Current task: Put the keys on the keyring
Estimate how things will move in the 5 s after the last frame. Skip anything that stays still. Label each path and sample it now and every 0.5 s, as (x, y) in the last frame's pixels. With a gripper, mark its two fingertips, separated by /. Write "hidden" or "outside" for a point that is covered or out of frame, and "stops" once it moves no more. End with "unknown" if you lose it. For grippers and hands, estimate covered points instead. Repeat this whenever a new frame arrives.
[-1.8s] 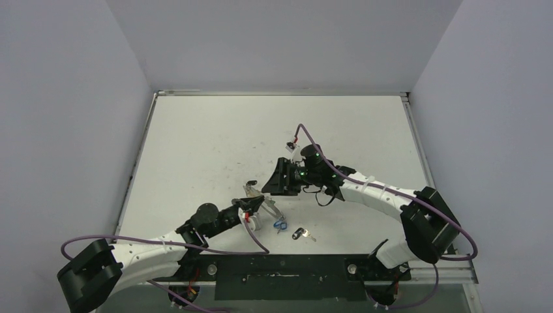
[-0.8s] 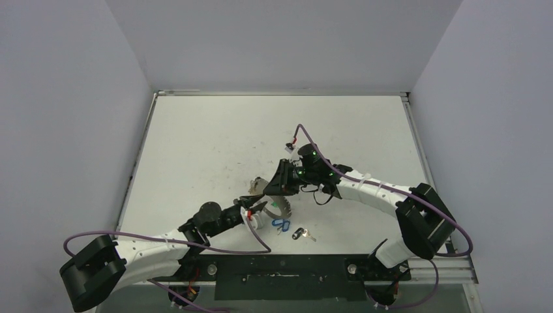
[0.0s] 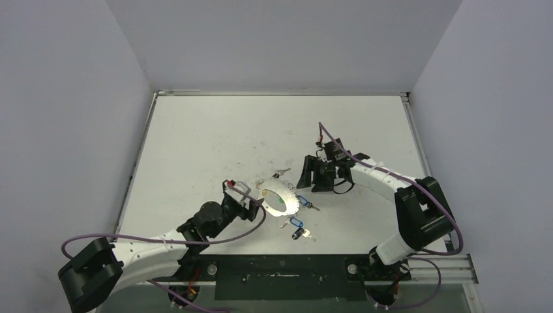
large metal keyring disc: (276, 198) (265, 201) (258, 202) (258, 202) (258, 203) (255, 207) stops
key with blue tag: (293, 222) (282, 227) (276, 230) stops
key with blue tag: (307, 203) (289, 212) (278, 217) stops
small black-headed key: (280, 173) (276, 176) (274, 178) (274, 178) (273, 180) (271, 183) (271, 181) hidden hidden hidden hidden
robot's left gripper: (248, 186)/(263, 198) (239, 184)/(256, 185) (250, 187)/(262, 187) (257, 191)/(266, 191) (258, 186)/(269, 188) (254, 186)/(263, 188) (264, 186)/(271, 187) (267, 188)/(272, 188) (269, 188)/(270, 188) (267, 191)/(268, 191) (269, 195)/(270, 195)
robot's right gripper: (297, 188)/(311, 190) (282, 202)/(293, 202) (276, 198)/(288, 198) (279, 190)/(286, 190) (268, 192)/(273, 192) (273, 186)/(277, 185) (274, 189)/(277, 189) (270, 189)/(273, 189) (270, 188)/(271, 189) (270, 190)/(272, 191) (272, 193)/(275, 194)

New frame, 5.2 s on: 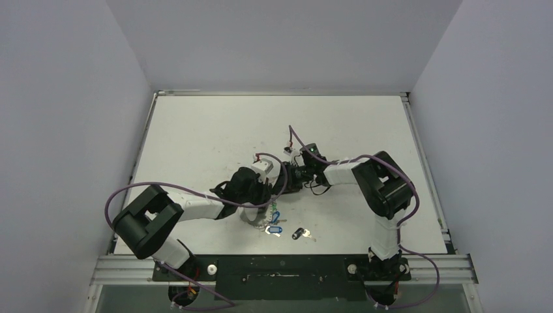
large metal keyring disc: (256, 209) (256, 209) (259, 203) (261, 198) (263, 203) (269, 203) (268, 200) (268, 201) (268, 204) stops
key with blue tag: (276, 218) (276, 218) (273, 219) (271, 220) (276, 220) hidden hidden (274, 229) (276, 231) (281, 231) (284, 229)
key with green tag: (274, 208) (274, 208) (271, 208) (270, 209) (277, 214) (282, 211) (280, 209) (279, 212) (279, 215) (284, 215) (286, 212)
robot's left gripper: (268, 195)/(270, 195) (268, 195)/(270, 195) (268, 195)/(269, 196) (252, 184)/(263, 192) (250, 182)/(260, 194) (260, 190)/(268, 204) (263, 186)/(269, 199) (266, 189)/(269, 196) (268, 192)/(269, 195) stops

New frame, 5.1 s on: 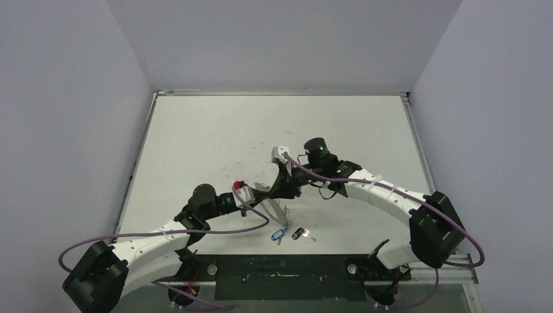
large metal keyring disc: (271, 204) (270, 205) (266, 205) (263, 206) stops
robot's left gripper: (270, 193)/(271, 195) (267, 194)/(268, 196) (263, 195)/(264, 196) (259, 195)/(260, 196) stops
robot's right gripper: (269, 197)/(268, 193) (269, 187)/(276, 161) (296, 170)/(317, 162) (308, 214)/(327, 207) (305, 232)/(316, 225) (296, 233)/(303, 226) (297, 235)/(303, 229) (298, 233)/(303, 229) (298, 232)/(309, 224) (306, 232)/(312, 228) (309, 230)/(311, 229)

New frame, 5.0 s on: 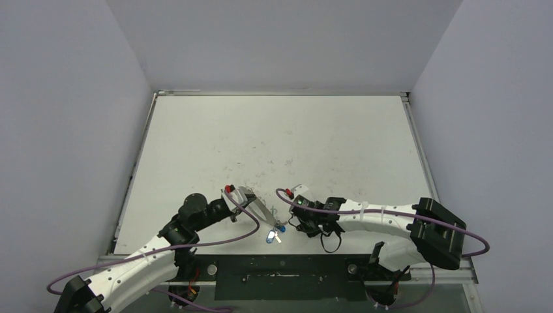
silver key with black tag: (305, 230) (307, 227) (305, 227) (305, 225) (307, 219) (299, 195) (282, 196) (275, 204) (273, 202) stops
robot's right gripper: (309, 230)/(311, 229) (309, 220)/(310, 219) (303, 227)/(314, 219) (307, 225)/(308, 224) (306, 214)/(307, 213) (298, 192)/(299, 191) (281, 196)/(282, 194) (269, 203)/(270, 201) (265, 200)/(266, 199) stops

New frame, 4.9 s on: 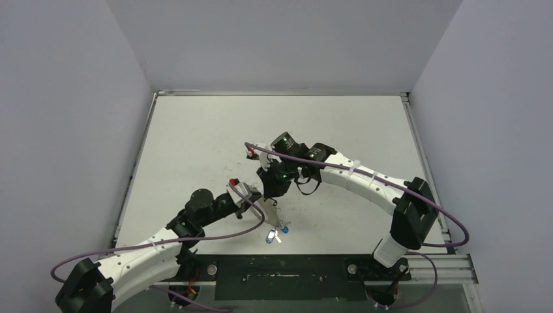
key with blue tag: (272, 236) (272, 236) (272, 236) (279, 244) stops
key with blue tag: (284, 228) (285, 228) (285, 228) (293, 225) stops
silver key with black tag: (271, 201) (271, 200) (271, 199) (269, 198) (279, 198) (294, 195) stops
robot's left gripper: (261, 193)/(262, 195) (261, 193)/(262, 194) (261, 193)/(262, 194) (261, 193)/(262, 195) (260, 192)/(262, 195) (259, 192)/(264, 196) (264, 196)/(270, 197) (266, 195)/(272, 195) (269, 193)/(275, 194) stops
robot's right gripper: (265, 196)/(266, 195) (266, 194)/(267, 193) (267, 195)/(268, 194) (273, 194)/(273, 193) (278, 196)/(279, 195) (296, 192)/(298, 191) stops

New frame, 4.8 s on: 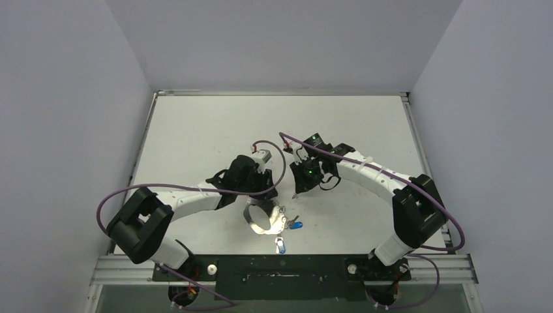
robot's left gripper: (270, 191)/(277, 193) (268, 198)/(275, 197) (268, 189)/(275, 191) (261, 187)/(268, 189) (263, 188)/(270, 190) (257, 190)/(259, 190) (253, 184)/(259, 186) (264, 190)/(271, 193) (264, 194)/(272, 197) (265, 194)/(269, 196) (265, 194)/(267, 195)

